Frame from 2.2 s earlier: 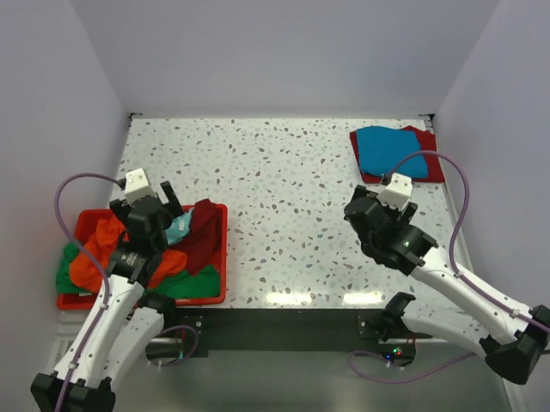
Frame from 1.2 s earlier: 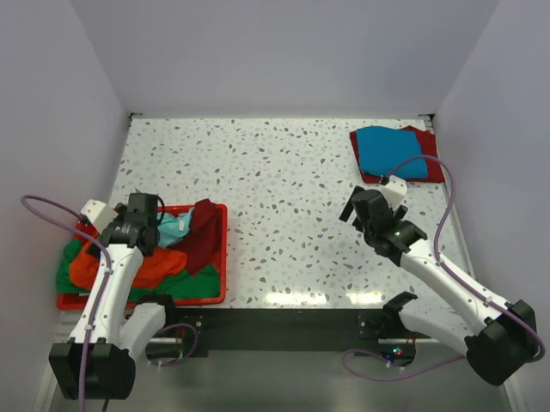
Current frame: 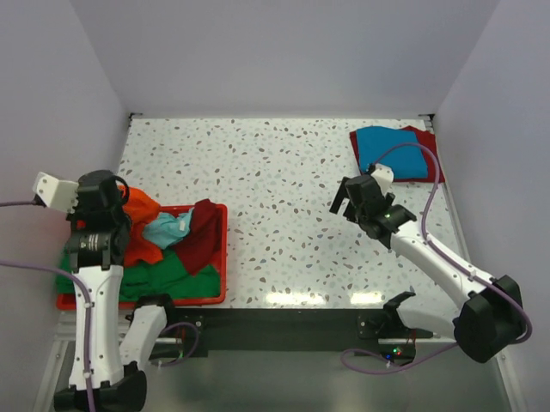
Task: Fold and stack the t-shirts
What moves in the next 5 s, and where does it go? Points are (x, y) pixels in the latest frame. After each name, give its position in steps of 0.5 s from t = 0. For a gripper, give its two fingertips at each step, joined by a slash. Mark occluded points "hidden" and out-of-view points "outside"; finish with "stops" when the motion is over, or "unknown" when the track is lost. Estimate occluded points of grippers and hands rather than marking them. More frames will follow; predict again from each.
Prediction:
orange t-shirt: (125, 230) (200, 144) (286, 129) (308, 203) stops
robot's left gripper: (101, 195)/(101, 194) (189, 70)/(190, 70) (239, 87)/(251, 85) (224, 202)/(246, 199) (245, 197)/(265, 196) (263, 199)/(277, 201) (262, 202)/(275, 205) (266, 205)/(270, 205) (265, 191)/(266, 192) (257, 199)/(259, 199) (249, 200)/(251, 200)
robot's right gripper: (337, 203)/(365, 214) (337, 200)/(365, 210) (350, 198)/(379, 211) (340, 213)/(368, 223) (338, 214)/(357, 223) (333, 212)/(348, 219) (330, 213)/(343, 219) (330, 214)/(339, 218) (334, 211)/(343, 216) (335, 216)/(343, 220) (333, 203)/(341, 206)

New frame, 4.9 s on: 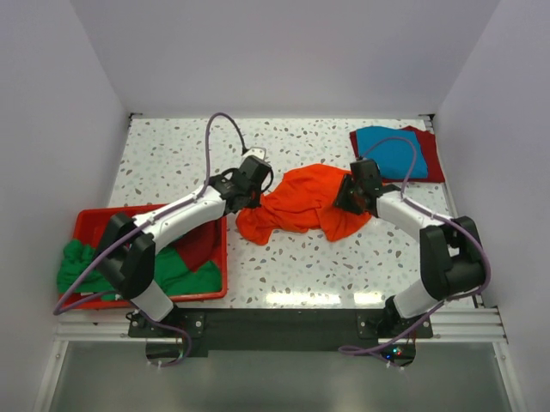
orange t-shirt: (308, 203) (308, 203) (308, 197) (307, 191) (304, 193) (299, 184) (294, 171) (299, 185) (290, 226) stops
robot's left gripper: (250, 199)/(252, 199) (247, 202)/(248, 202) (235, 147)/(235, 147) (226, 139)/(226, 139) (228, 148)/(228, 148) (220, 138)/(220, 138) (154, 117)/(154, 117) (169, 142)/(170, 142) (209, 168)/(209, 168) (212, 171)/(212, 171) (208, 173)/(209, 173)
robot's right gripper: (334, 204)/(342, 207) (336, 211)/(336, 211) (361, 164)/(361, 164) (326, 203)/(333, 205) (299, 223)/(319, 224) (322, 206)/(322, 206) (390, 134)/(390, 134) (364, 110)/(373, 113) (310, 211)/(326, 211) (304, 269)/(318, 268) (311, 275)/(327, 275)

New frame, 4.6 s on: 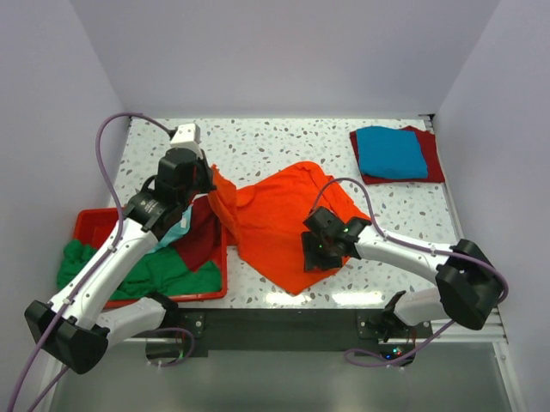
orange t-shirt: (290, 226) (290, 226) (285, 219) (280, 215) (281, 215) (282, 216) (281, 216) (279, 216) (278, 216) (282, 209) (287, 200)
robot's left gripper: (212, 172)/(212, 171) (208, 173)/(208, 173) (205, 173)/(205, 173) (198, 174)/(198, 174) (198, 175)/(199, 175) (199, 177)/(199, 177) stops
robot's right gripper: (305, 269)/(321, 268) (312, 277)/(327, 276) (320, 265)/(320, 265) (315, 243)/(331, 242) (327, 273)/(335, 273) (304, 257)/(311, 257) (295, 245)/(305, 244) (313, 259)/(323, 258) (307, 256)/(316, 255) (310, 255)/(310, 255) (332, 239)/(332, 239)

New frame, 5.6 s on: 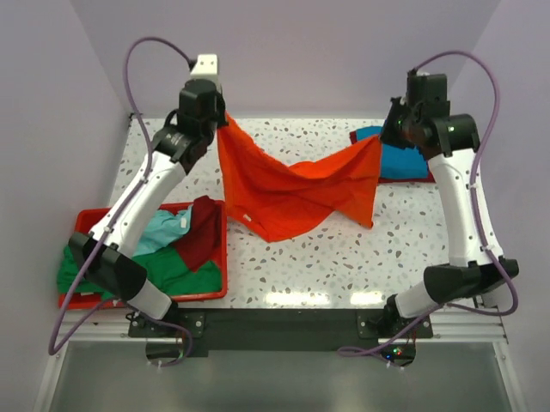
orange t-shirt: (294, 187) (308, 163) (322, 141) (334, 122) (345, 104) (351, 170) (321, 220) (320, 239) (320, 239) (320, 239) (321, 229)
robot's left gripper: (215, 106)/(215, 106) (170, 19)/(170, 19) outside (262, 61)/(263, 61) (231, 22)/(231, 23) outside (294, 63)/(295, 63) (273, 132)/(296, 136) (264, 185)/(289, 190) (247, 209)/(273, 213) (249, 190)/(274, 195)
robot's right gripper: (381, 136)/(381, 136) (461, 69)/(461, 69) (505, 66)/(505, 66) (432, 90)/(432, 90) (502, 88)/(502, 88) outside (467, 141)/(467, 141) (400, 165)/(430, 173) (358, 223)/(385, 232) (354, 233)/(379, 245) (360, 224)/(386, 236)

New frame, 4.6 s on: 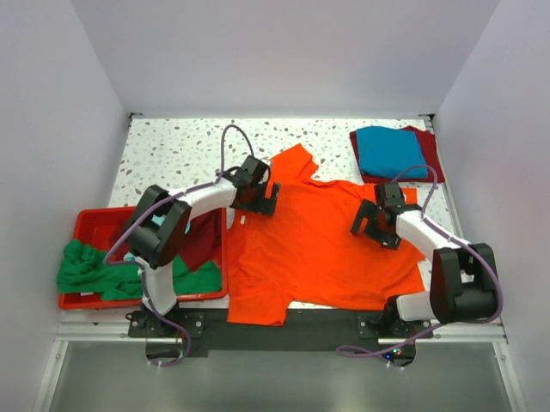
orange t-shirt: (320, 239) (321, 227) (320, 216) (320, 215) (320, 215) (323, 210) (324, 203) (325, 197) (325, 197) (325, 195) (328, 191)
robot's left gripper: (246, 209)/(272, 213) (251, 184)/(276, 189) (259, 168)/(283, 174) (248, 165)/(275, 169) (239, 201)/(265, 205) (243, 190)/(268, 194) (251, 168)/(275, 173) (254, 160)/(278, 166) (245, 174)/(270, 178) (251, 181)/(275, 185) (259, 169)/(282, 174)
robot's right gripper: (355, 233)/(381, 245) (361, 221)/(386, 233) (362, 204)/(388, 216) (362, 210)/(389, 222) (357, 231)/(383, 243) (359, 225)/(384, 237) (360, 212)/(385, 223) (361, 203)/(386, 215) (359, 203)/(385, 215) (357, 213)/(382, 224) (360, 206)/(385, 217)

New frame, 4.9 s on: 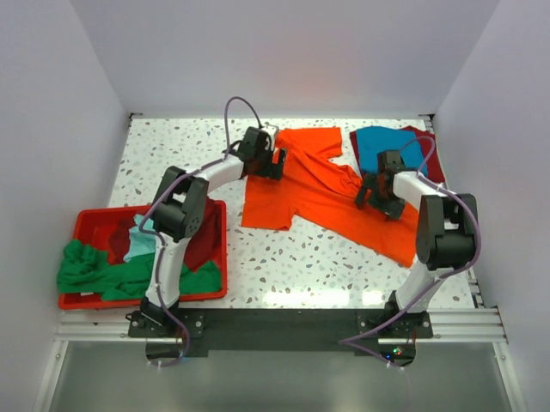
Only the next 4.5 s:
robot's left gripper: (258, 170)/(282, 174) (242, 170)/(268, 173) (231, 199)/(255, 201) (235, 211)/(257, 213) (237, 218)/(251, 219) (243, 222)/(250, 223) (247, 222)/(247, 222) (248, 206)/(248, 206) (242, 206)/(242, 206) (241, 206)/(241, 206)
robot's right gripper: (360, 207)/(385, 218) (356, 197)/(381, 207) (356, 194)/(381, 204) (357, 202)/(382, 213) (358, 208)/(384, 218) (358, 208)/(384, 218) (369, 211)/(396, 223) (393, 250)/(405, 259) (404, 255)/(410, 260) (402, 262)/(402, 262)

